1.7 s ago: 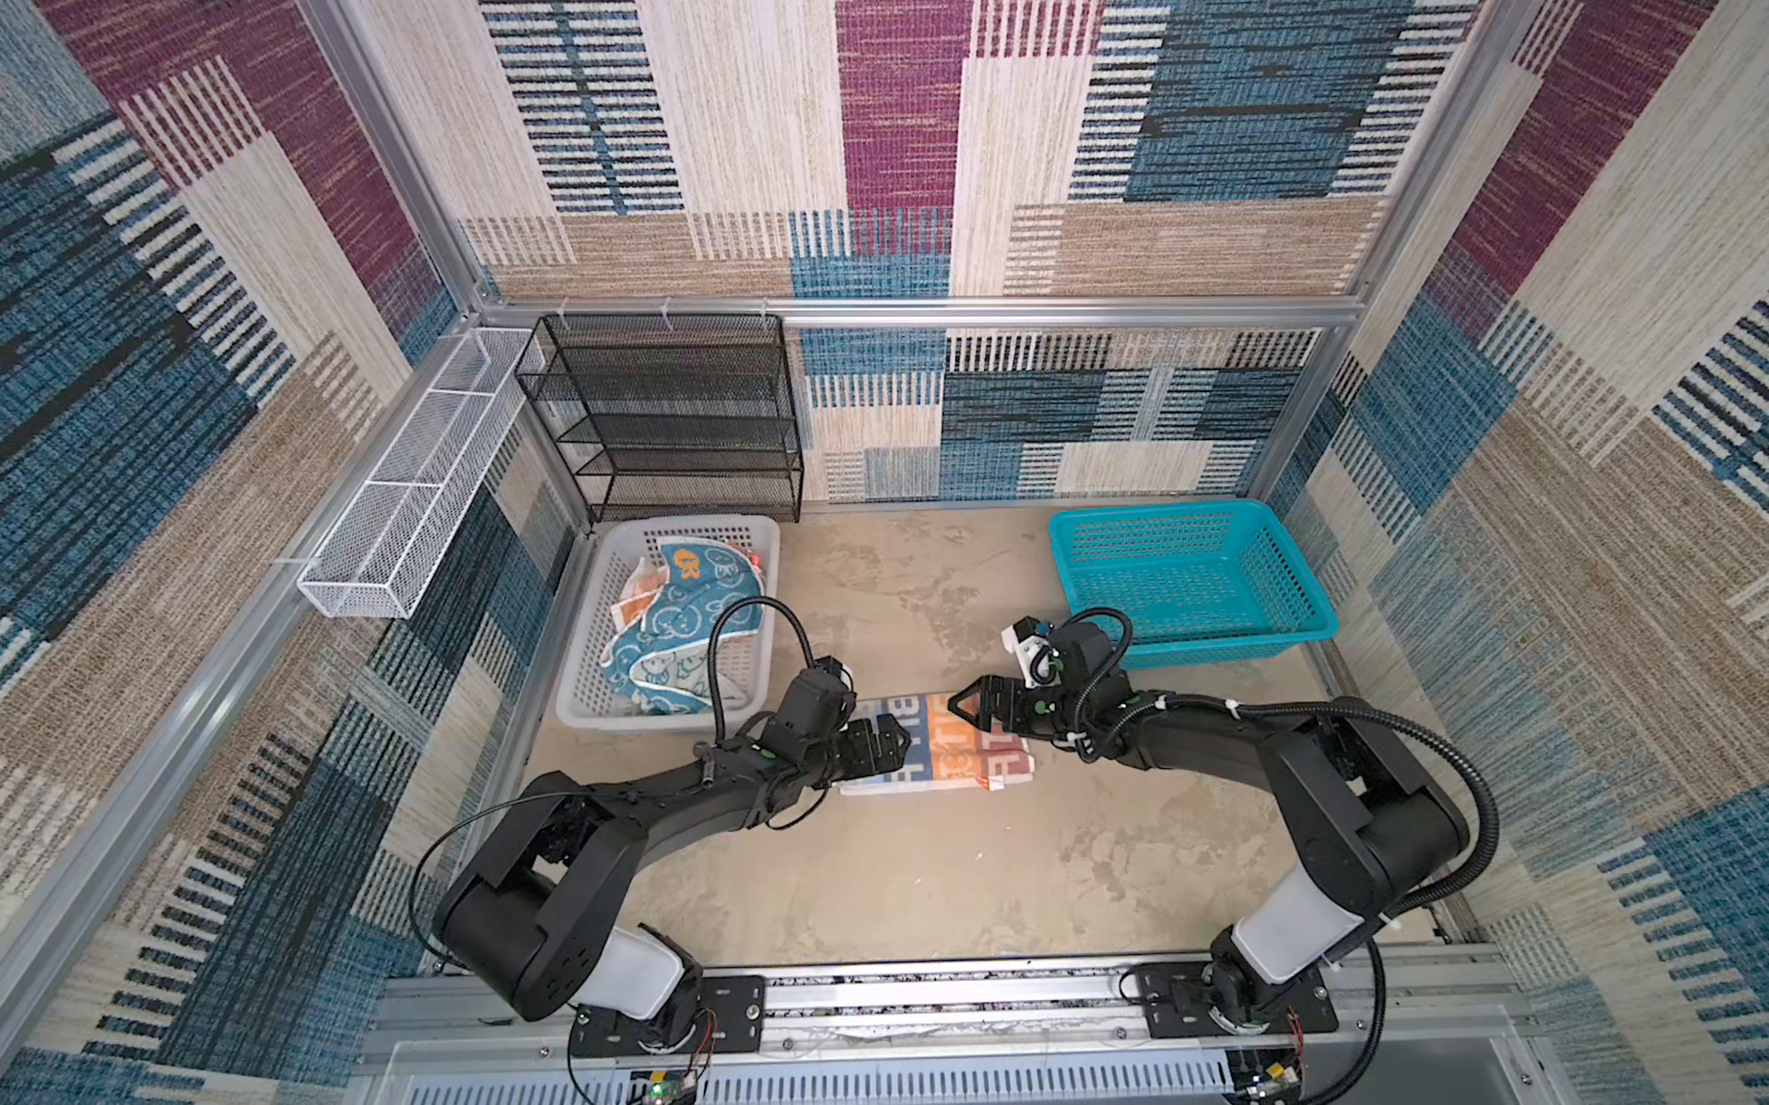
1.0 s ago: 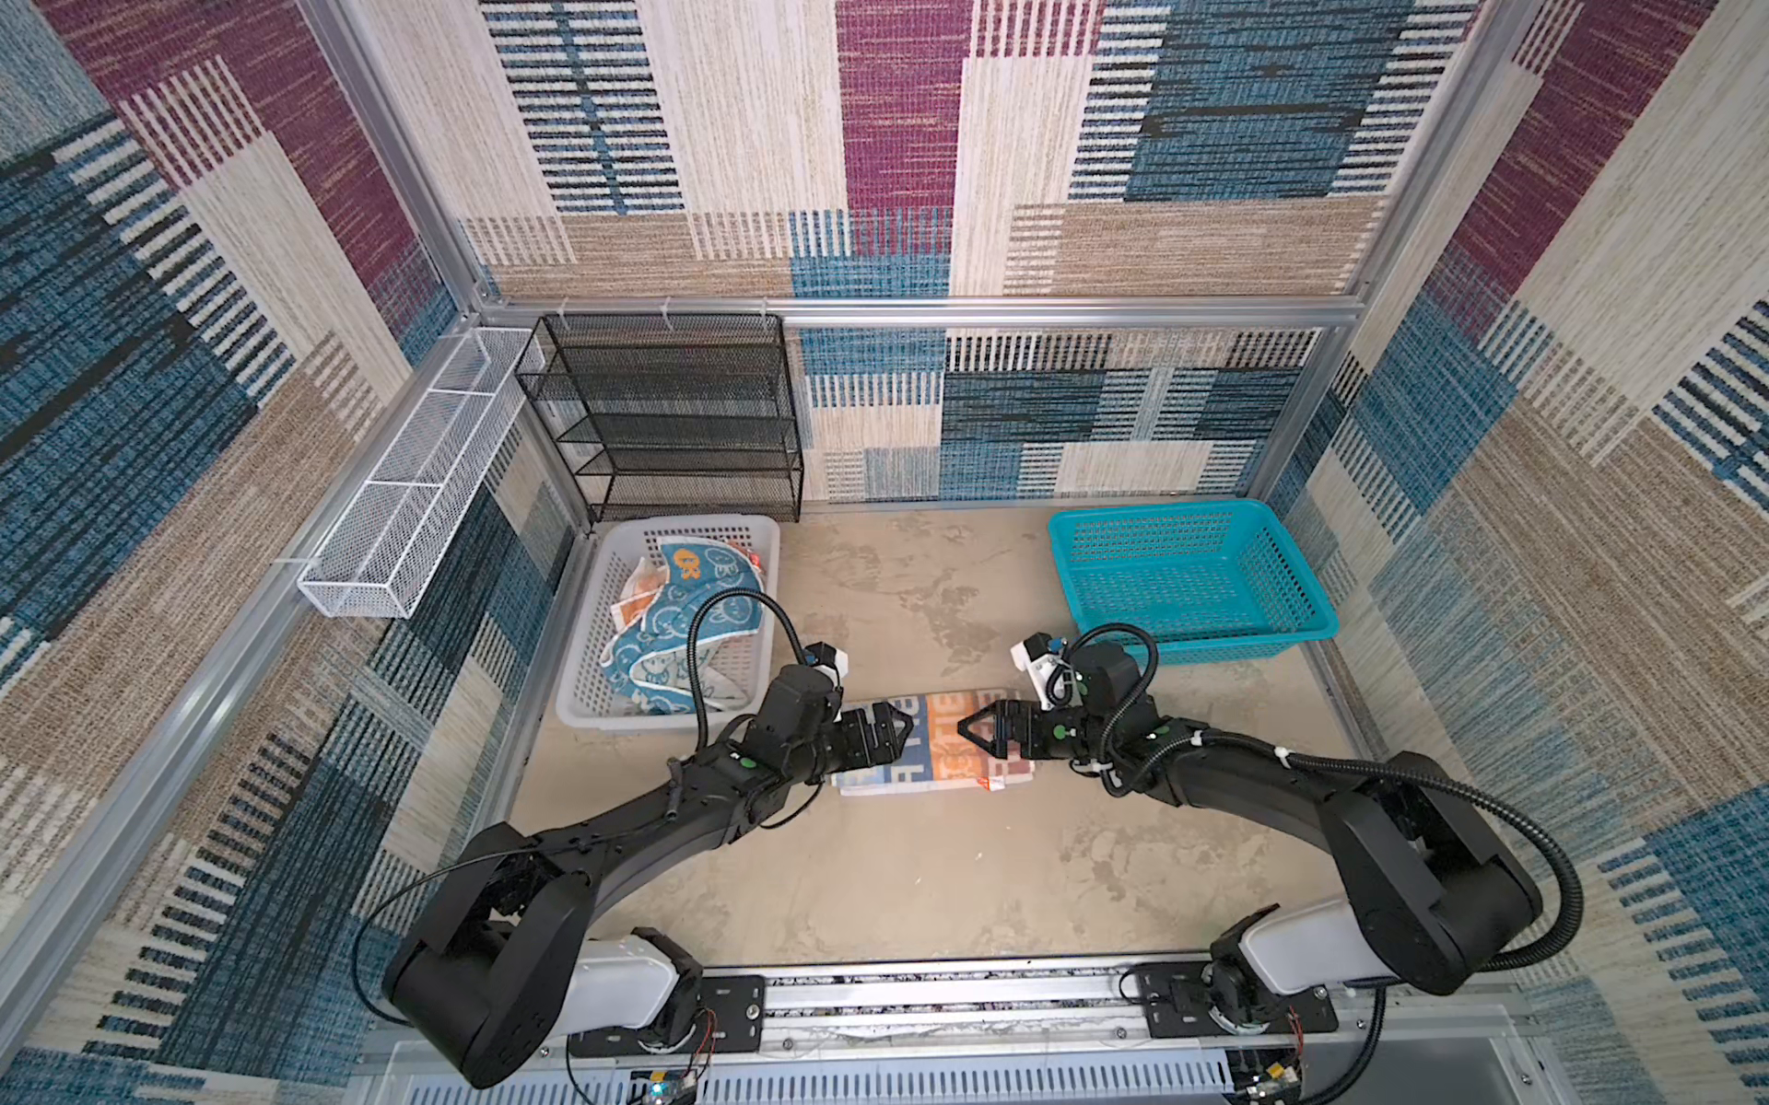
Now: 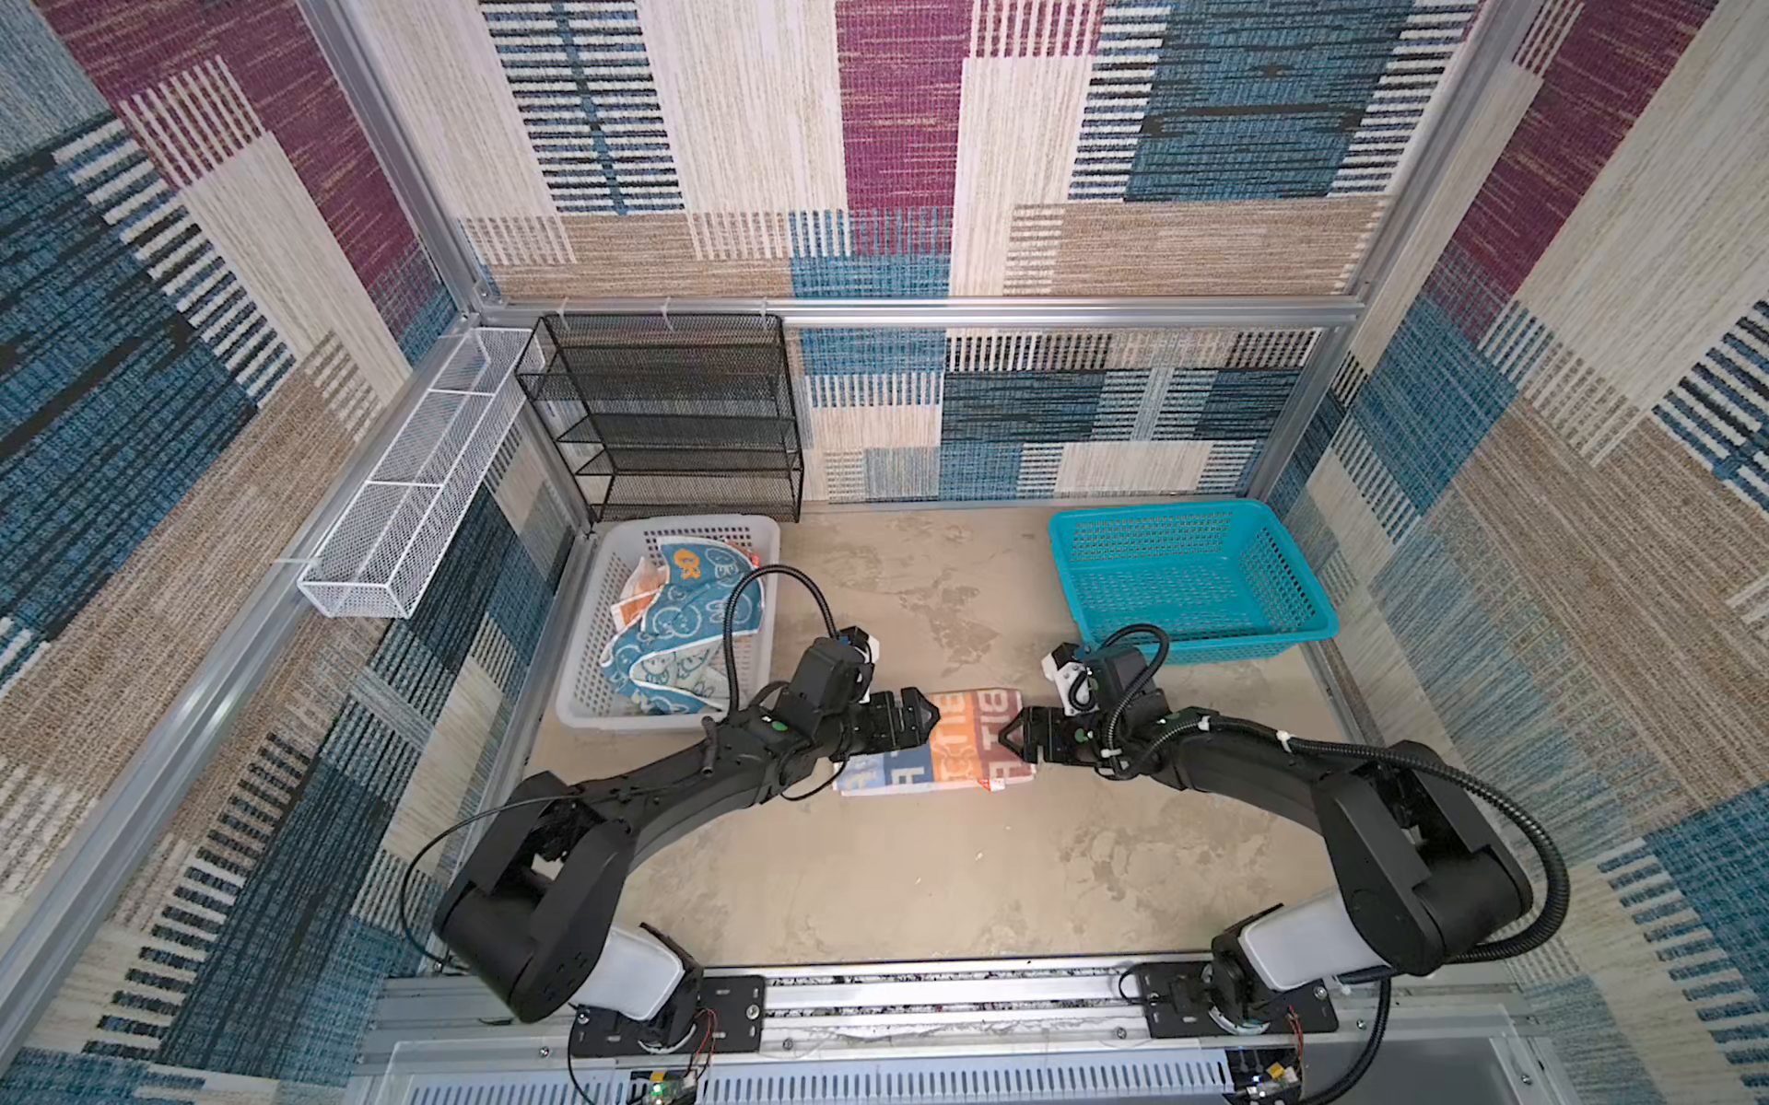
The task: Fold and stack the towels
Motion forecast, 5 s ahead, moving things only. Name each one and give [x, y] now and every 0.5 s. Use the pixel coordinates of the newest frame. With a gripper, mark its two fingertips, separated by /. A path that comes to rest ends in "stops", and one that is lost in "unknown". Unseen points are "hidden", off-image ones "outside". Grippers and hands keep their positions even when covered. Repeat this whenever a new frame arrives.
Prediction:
striped towel with letters: [934, 743] [934, 743] [959, 656] [1017, 576] [1041, 579] [1046, 591] [1030, 592] [1019, 590] [1028, 588] [1040, 595] [1053, 602]
teal plastic basket: [1189, 580] [1189, 580] [1189, 580] [1187, 582] [1185, 583] [1183, 583] [1147, 586] [1118, 588] [1119, 594] [1125, 609] [1131, 624]
robot's left gripper: [879, 725]/[937, 714] [899, 748]/[953, 739] [906, 715]/[962, 705] [940, 621]/[1000, 615] [954, 621]/[1013, 615] [954, 630]/[1013, 624] [950, 634]/[1010, 629] [982, 634]/[1025, 630] [1002, 637]/[1028, 635] [1021, 634]/[1024, 634] [998, 639]/[1005, 637]
robot's right gripper: [999, 738]/[1044, 742] [989, 744]/[1009, 746] [996, 676]/[999, 676] [1043, 550]/[1047, 550] [1100, 573]/[1103, 573] [1085, 604]/[1088, 605] [1029, 601]/[1032, 602] [1036, 594]/[1039, 595] [1059, 574]/[1062, 575] [1085, 594]/[1088, 595] [1095, 623]/[1099, 624]

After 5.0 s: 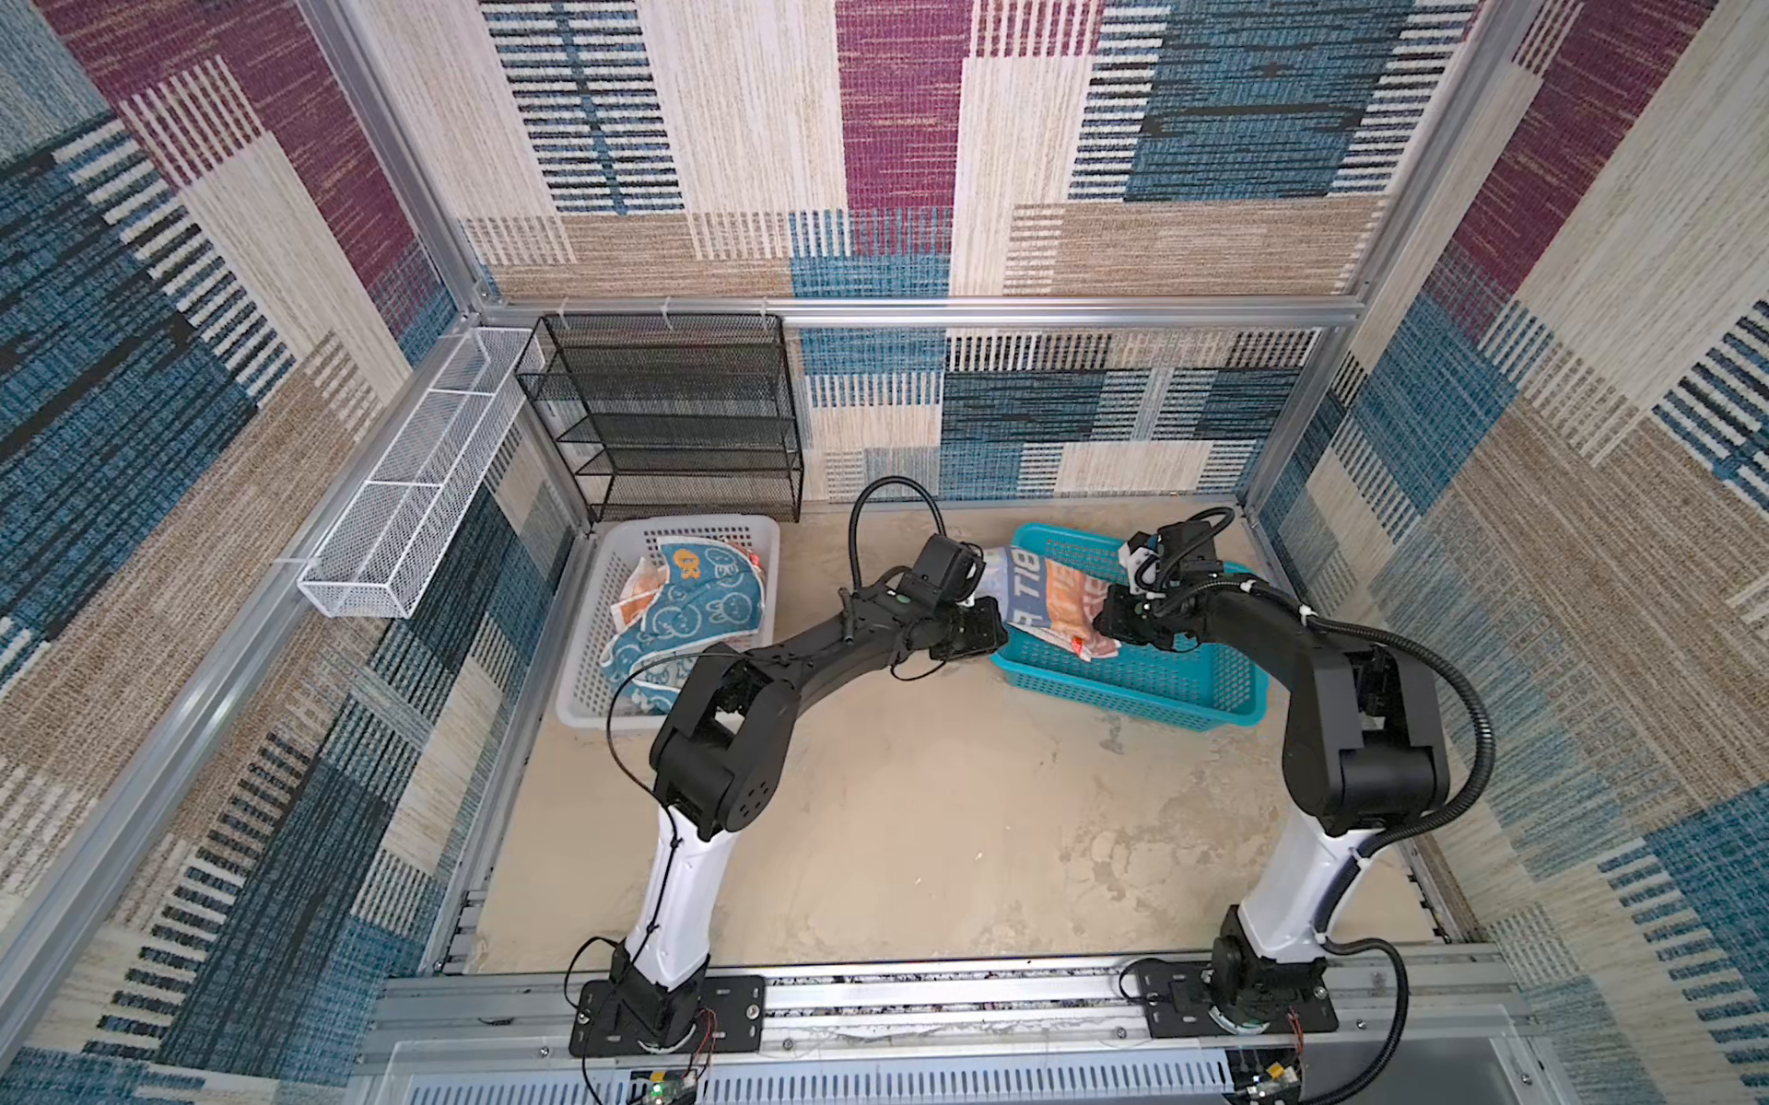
striped towel with letters: [1053, 602] [1053, 620] [1054, 625] [1056, 621] [1058, 617] [1069, 611] [1082, 606] [1095, 602] stops
teal plastic basket: [1131, 624] [1101, 612] [1087, 604] [1084, 597] [1081, 590] [1092, 586] [1106, 582] [1119, 577] stops
robot's left gripper: [998, 639]/[1005, 637] [967, 636]/[974, 635] [957, 635]/[963, 633] [958, 635]/[964, 632] [960, 635]/[965, 632] [986, 630]/[1000, 623] [1013, 622]/[1037, 610] [917, 589]/[985, 582] [714, 591]/[779, 565] [737, 572]/[773, 555] [750, 576]/[753, 575]
robot's right gripper: [1095, 623]/[1099, 624] [1105, 641]/[1109, 642] [1119, 643]/[1123, 644] [1107, 624]/[1150, 633] [1097, 584]/[1158, 600] [1095, 589]/[1154, 607] [1099, 578]/[1158, 596] [1062, 570]/[1120, 582] [936, 573]/[989, 563] [894, 612]/[946, 584] [900, 599]/[955, 573]

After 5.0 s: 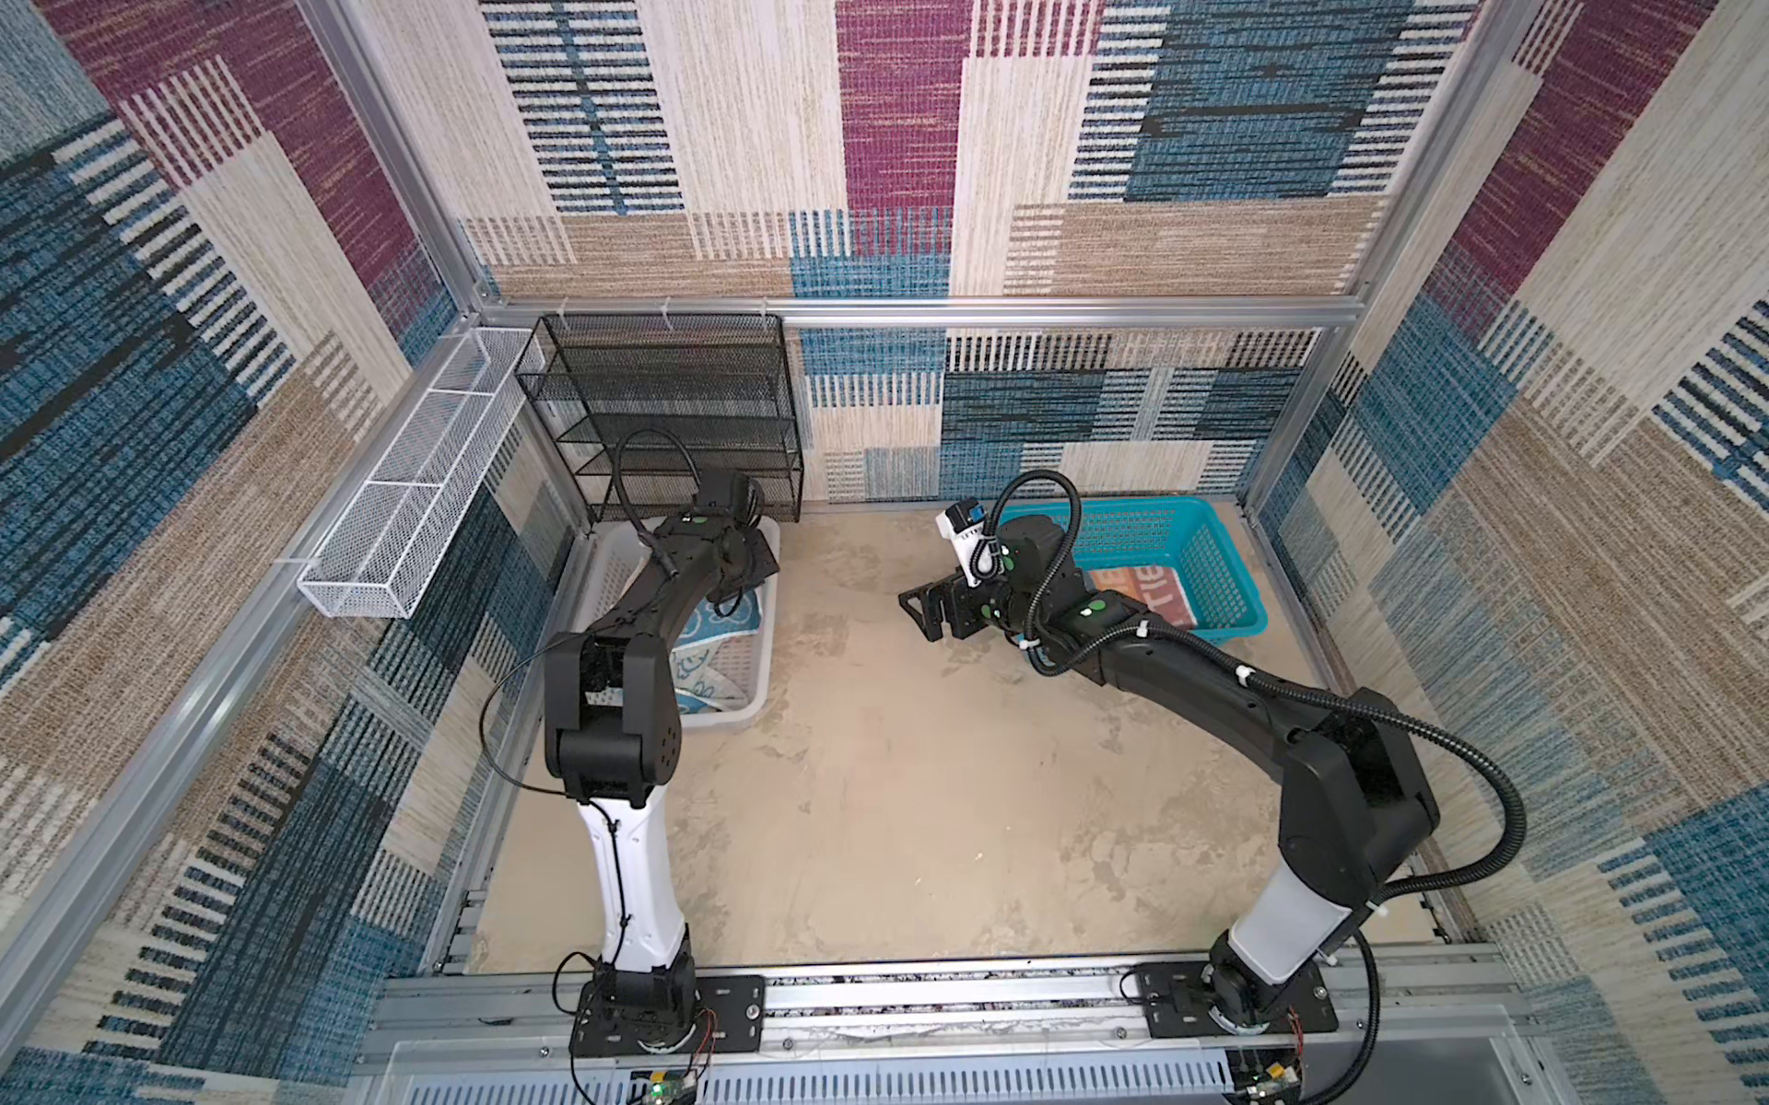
striped towel with letters: [1103, 599] [1119, 597] [1136, 594] [1135, 592] [1136, 591] stops
teal plastic basket: [1125, 575] [1143, 572] [1160, 570] stops
blue bunny towel: [691, 627] [730, 631] [769, 635] [834, 641] [855, 659] [857, 677] [857, 679] [854, 675] [851, 671] [865, 673] [877, 674]
robot's left gripper: [750, 576]/[753, 575] [754, 510]/[757, 510] [857, 511]/[859, 511] [983, 558]/[985, 558] [998, 641]/[1014, 639] [902, 648]/[957, 637] [866, 688]/[928, 673] [855, 692]/[916, 674] [857, 699]/[917, 681] [890, 696]/[946, 675] [907, 699]/[951, 686]
robot's right gripper: [900, 599]/[955, 573] [914, 591]/[969, 583] [948, 586]/[1004, 584] [1016, 560]/[1078, 562] [1043, 629]/[1105, 633] [1003, 720]/[1057, 720] [968, 742]/[1012, 742] [959, 726]/[972, 726] [993, 709]/[995, 709] [1043, 706]/[1045, 707] [1044, 715]/[1046, 715]

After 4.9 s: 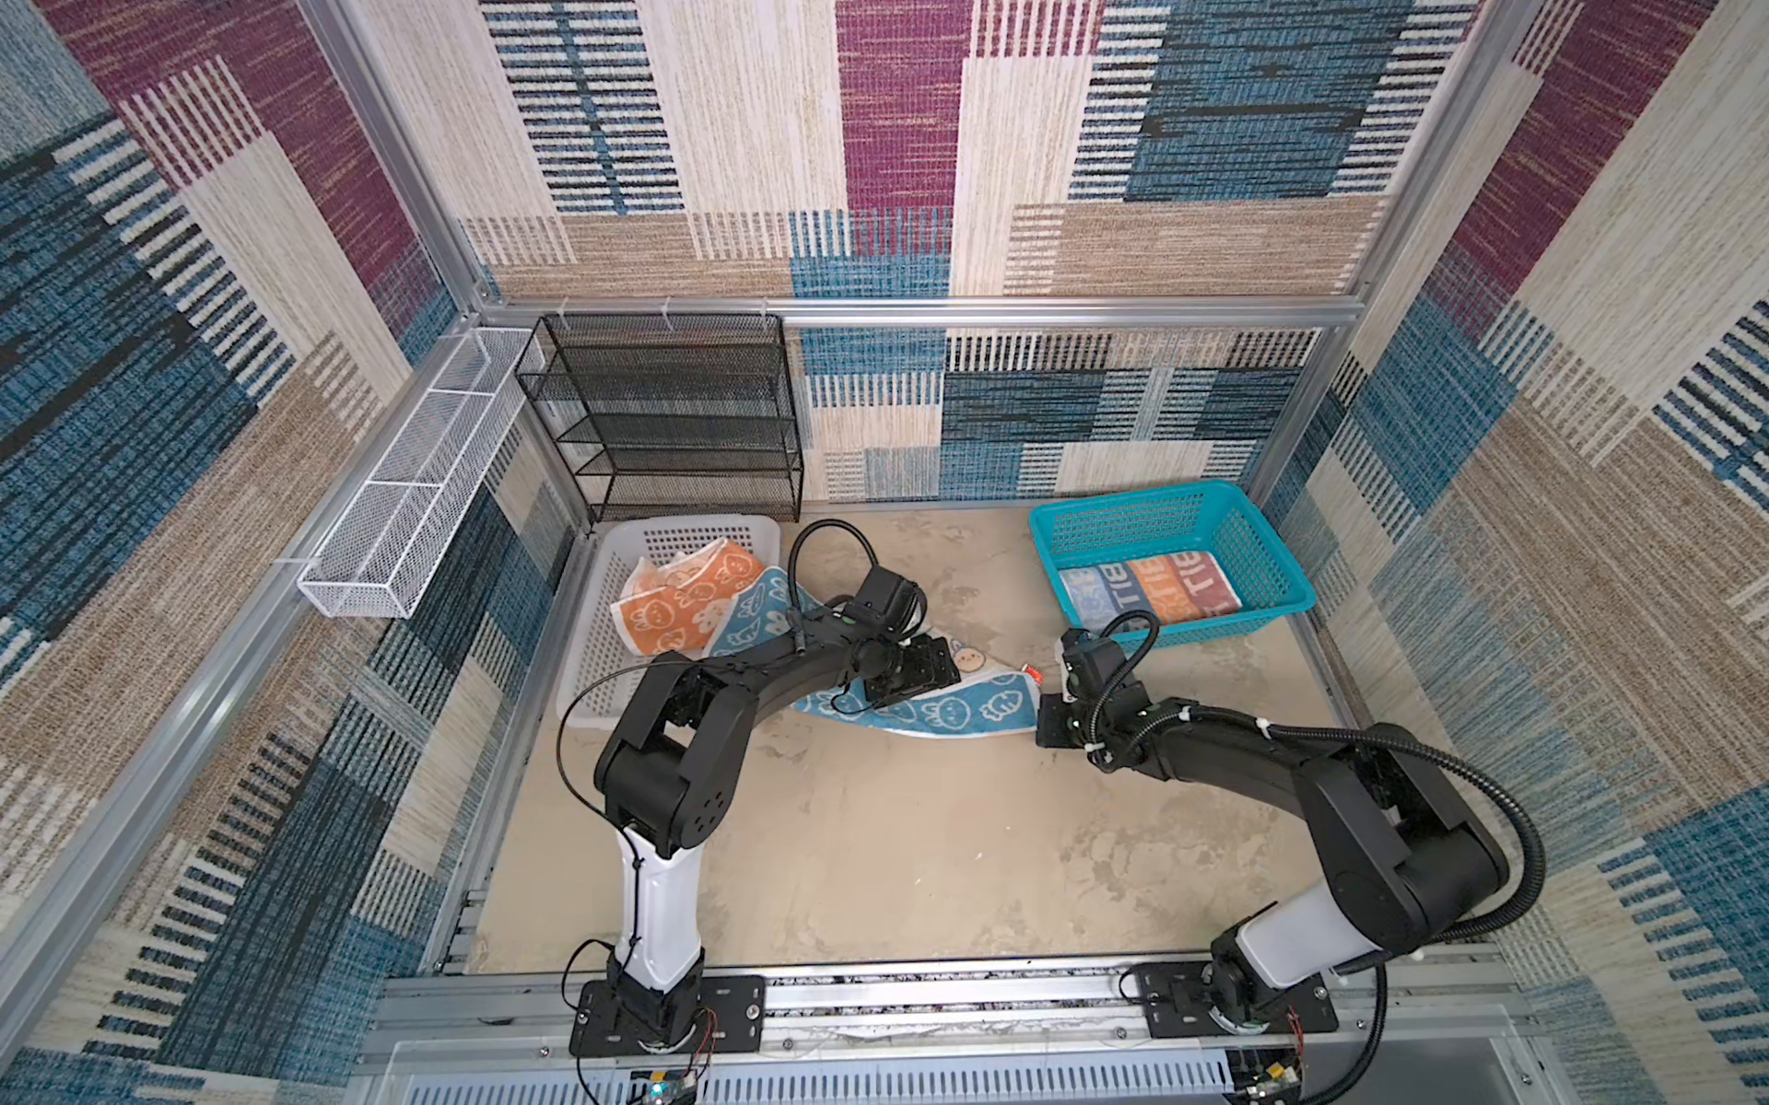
blue bunny towel: [876, 674] [880, 672] [884, 670] [888, 669] [889, 667] [874, 640] [909, 570] [952, 536] [951, 617] [806, 640] [826, 675]
robot's left gripper: [912, 692]/[959, 677] [913, 700]/[945, 692] [923, 692]/[948, 687] [921, 686]/[942, 682] [936, 663]/[940, 662] [906, 554]/[909, 553] [860, 410]/[863, 410] [834, 446]/[837, 445] [829, 481]/[832, 480] [850, 488]/[853, 487] [818, 602]/[821, 601]
robot's right gripper: [1044, 716]/[1046, 716] [1044, 714]/[1046, 714] [1044, 715]/[1046, 715] [1044, 718]/[1046, 718] [1042, 719]/[1044, 719] [1032, 626]/[1034, 626] [1074, 423]/[1077, 423] [1130, 424]/[1133, 423] [1115, 425]/[1118, 424] [1002, 525]/[1023, 518] [930, 634]/[970, 616]

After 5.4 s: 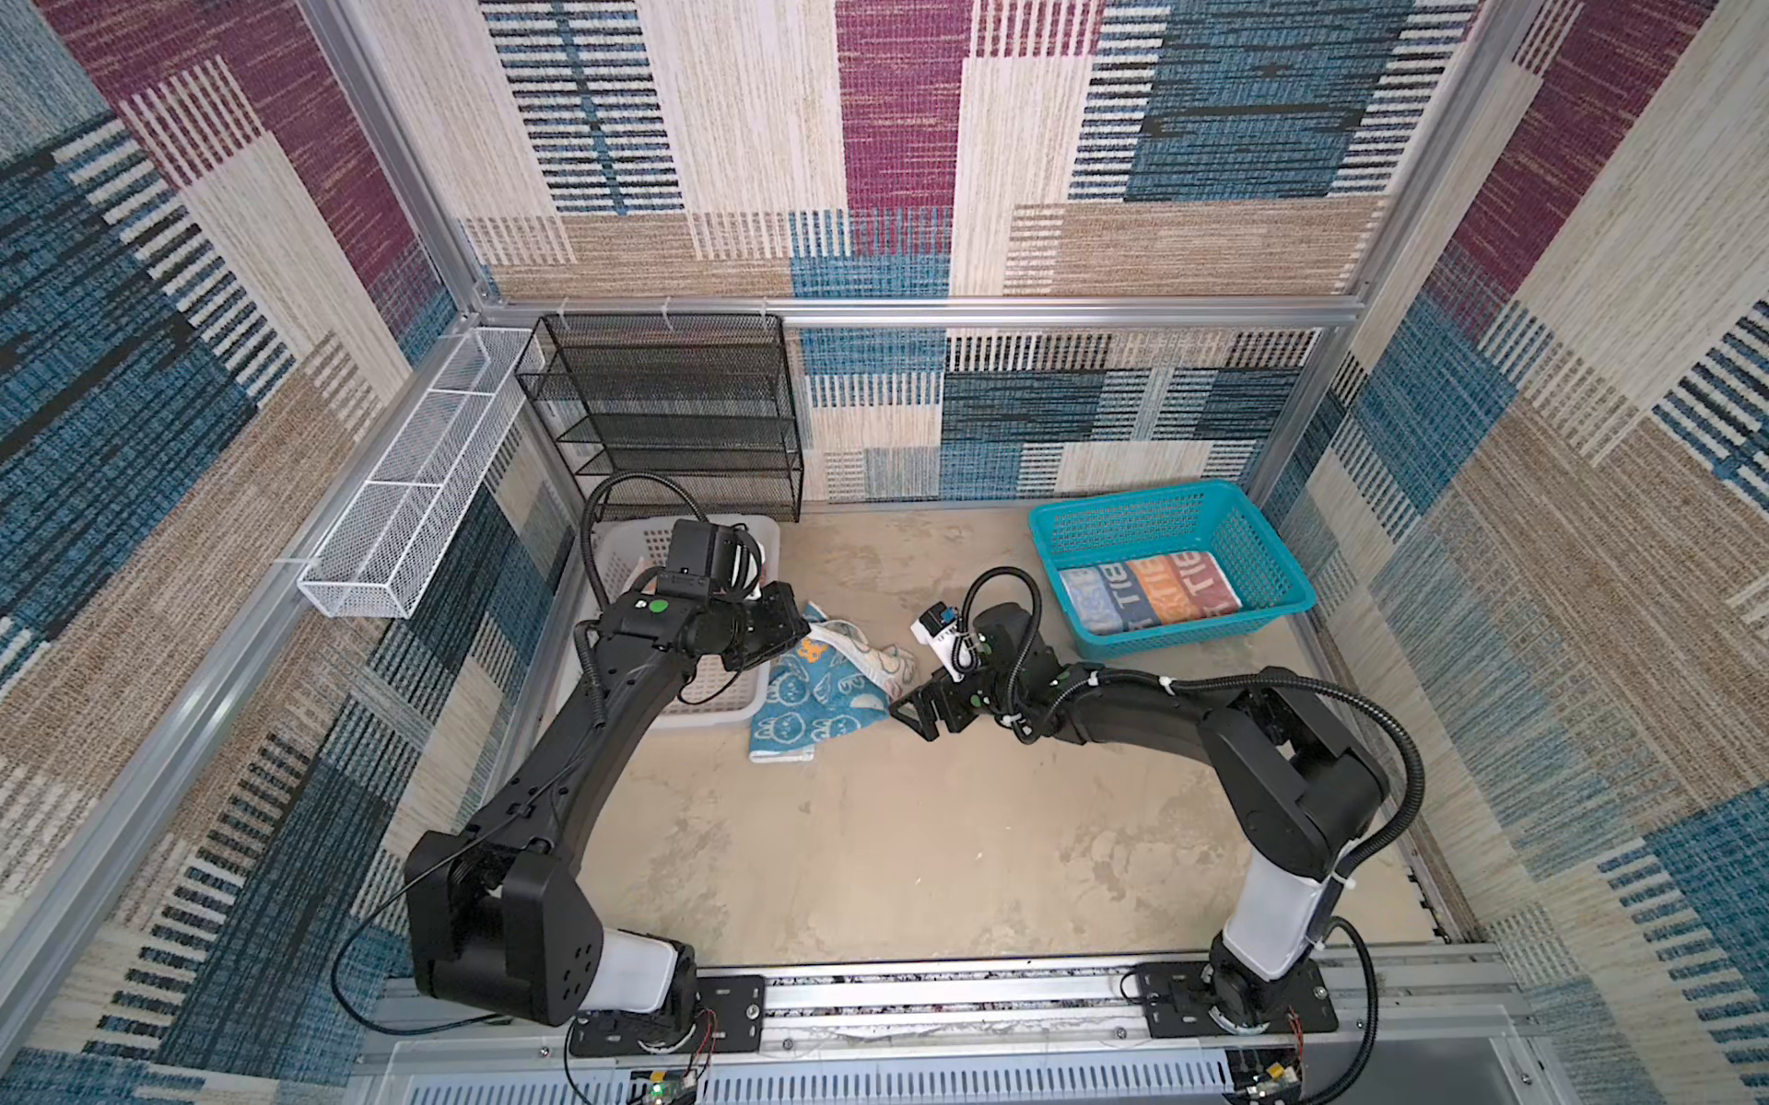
blue bunny towel: [824, 688] [824, 688] [824, 688] [842, 651] [889, 559] [921, 590] [928, 655] [933, 655] [923, 657] [924, 681] [927, 686]
robot's left gripper: [805, 629]/[807, 628] [799, 626]/[801, 624] [800, 629]/[802, 628] [799, 621]/[801, 619] [769, 448]/[771, 446] [759, 498]/[761, 497] [805, 485]/[808, 484] [841, 506]/[843, 505] [837, 599]/[840, 598] [832, 680]/[834, 679] [849, 725]/[851, 724]
robot's right gripper: [892, 709]/[933, 678] [886, 722]/[925, 696] [908, 694]/[920, 688] [919, 651]/[922, 650] [988, 464]/[992, 462] [1088, 500]/[1092, 497] [1049, 456]/[1052, 455] [1006, 514]/[1009, 514] [1007, 617]/[1010, 617] [1008, 669]/[1012, 668] [1019, 710]/[1022, 710]

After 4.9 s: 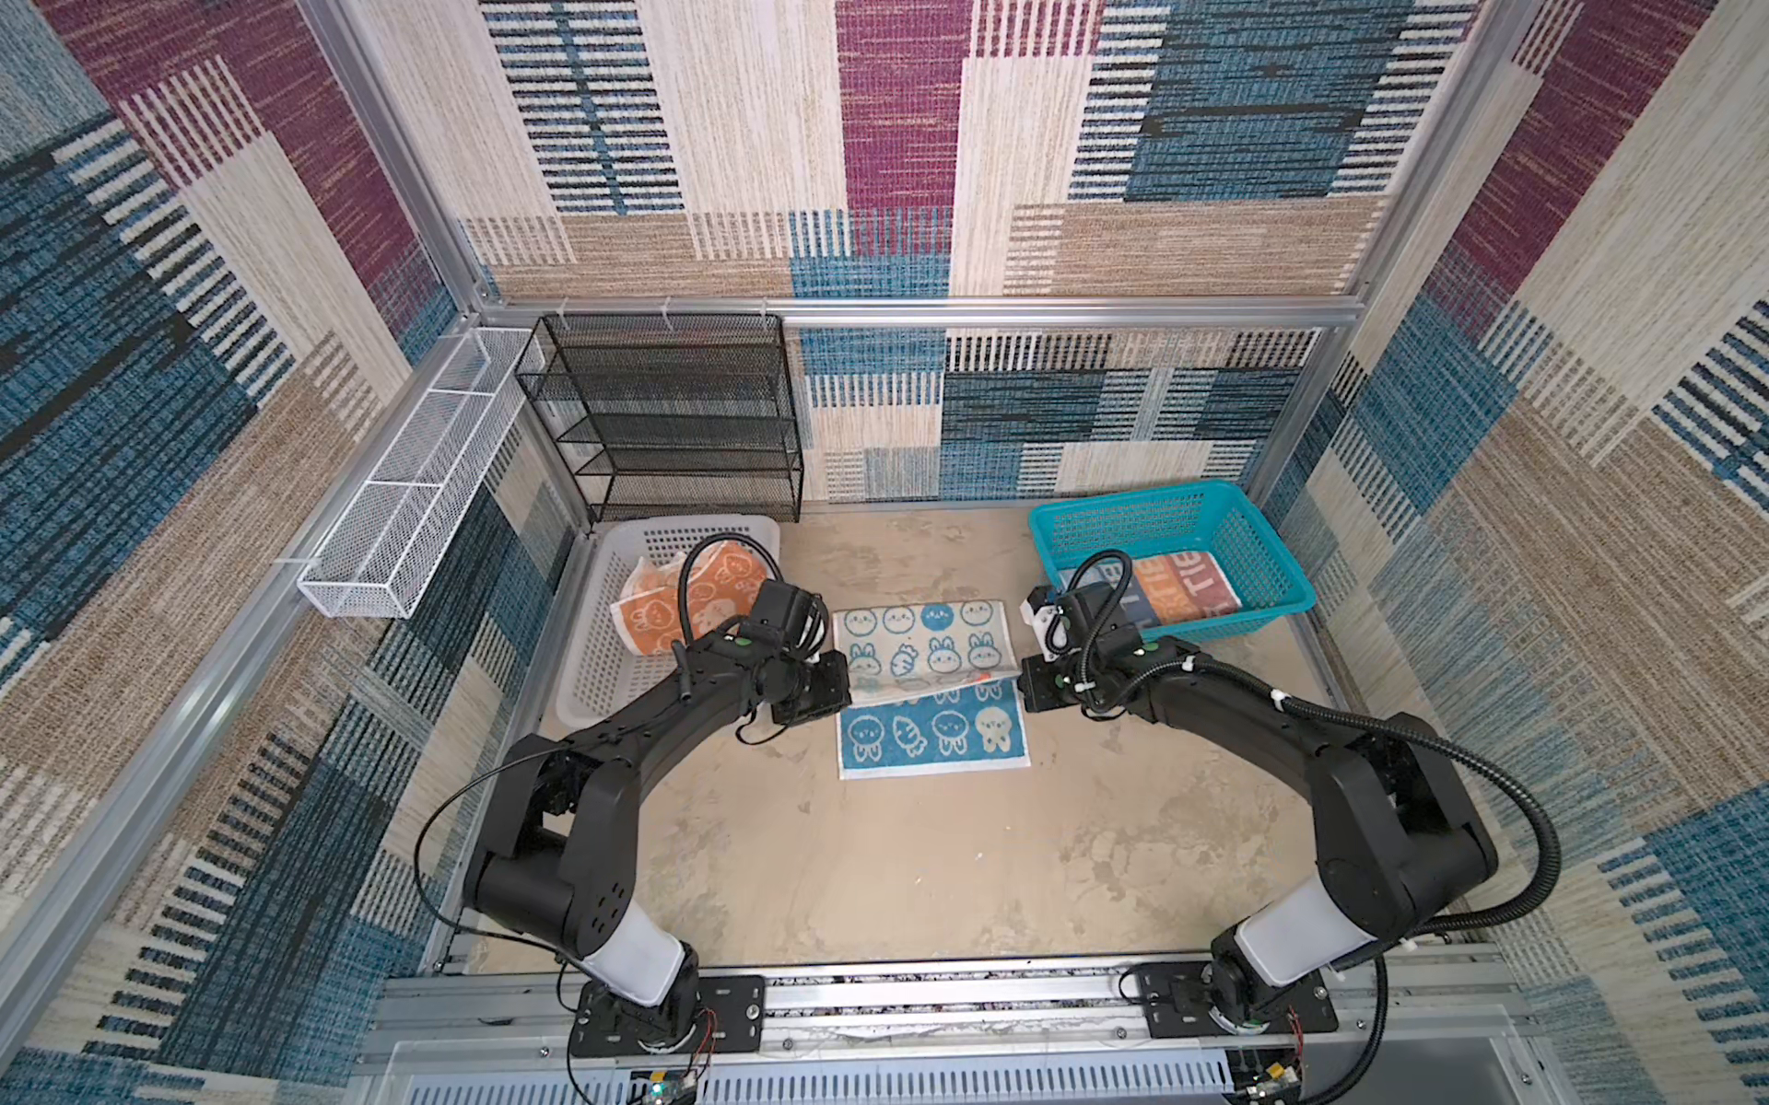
robot's left gripper: [846, 700]/[848, 700] [852, 728]/[855, 727] [840, 679]/[843, 678] [834, 742]/[836, 741] [833, 746]/[836, 745] [825, 744]/[828, 743] [826, 761]/[828, 761] [833, 725]/[836, 725] [828, 759]/[830, 758] [799, 742]/[855, 725] [840, 702]/[893, 675]
robot's right gripper: [1019, 685]/[1022, 684] [1002, 717]/[1005, 717] [1005, 674]/[1008, 674] [1008, 744]/[1011, 744] [1001, 740]/[1003, 739] [1000, 755]/[1003, 754] [996, 756]/[998, 755] [1002, 718]/[1006, 717] [1000, 760]/[1009, 757] [973, 735]/[1033, 715] [940, 746]/[989, 741]

